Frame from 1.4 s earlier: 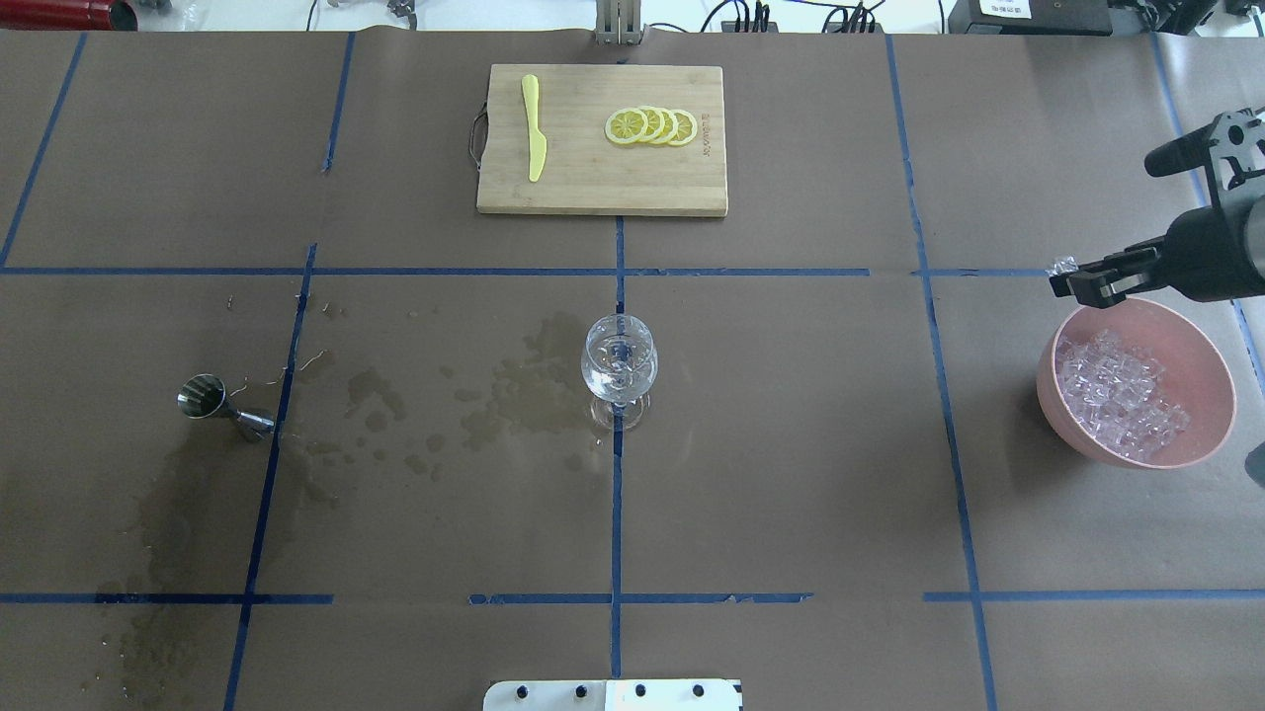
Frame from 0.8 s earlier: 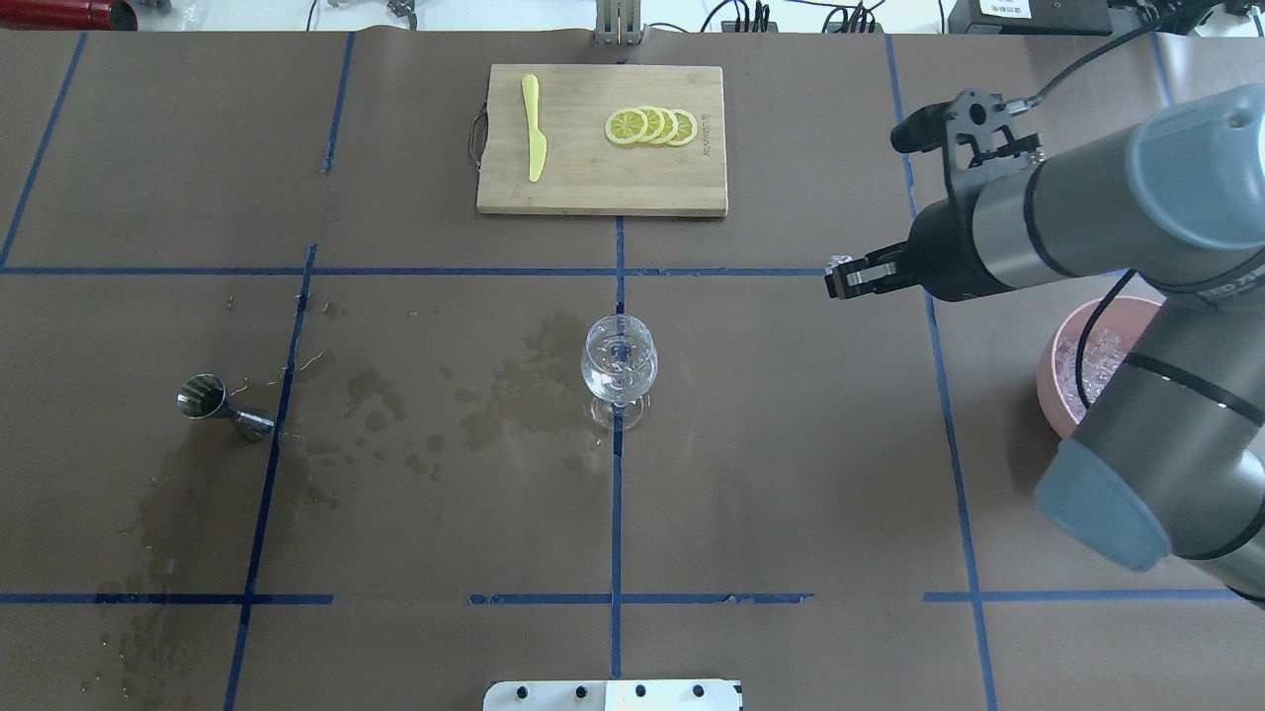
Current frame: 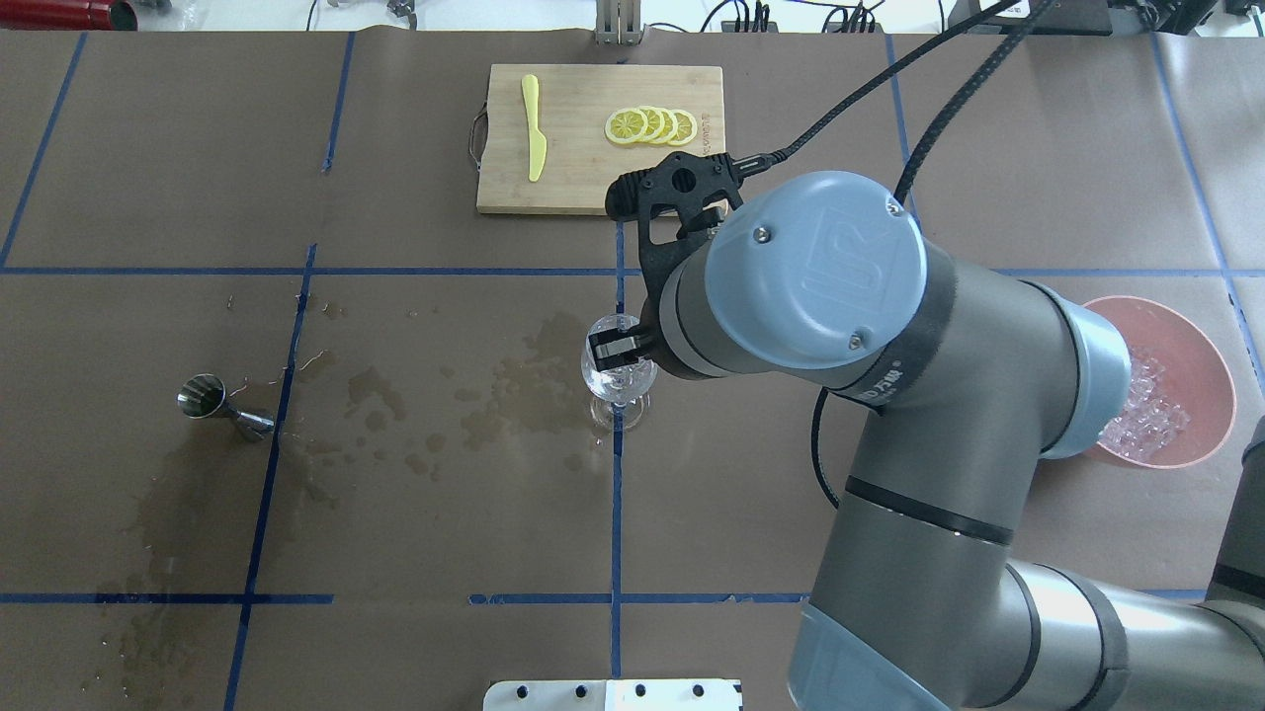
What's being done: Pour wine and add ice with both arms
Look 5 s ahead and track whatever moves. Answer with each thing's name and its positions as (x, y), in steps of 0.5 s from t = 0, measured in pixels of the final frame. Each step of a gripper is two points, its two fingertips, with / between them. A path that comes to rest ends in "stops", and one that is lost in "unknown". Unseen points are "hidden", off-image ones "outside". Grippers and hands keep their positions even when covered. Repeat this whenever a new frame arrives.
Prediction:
clear ice cube: (605, 334) hidden hidden hidden hidden (619, 361) stops
robot's right gripper: (642, 346)/(663, 340) (610, 336)/(630, 331) (607, 357)/(628, 351) (579, 369)/(660, 347) (643, 288)/(736, 264) (882, 166)/(965, 130) (1128, 148)/(1201, 103) outside outside outside outside

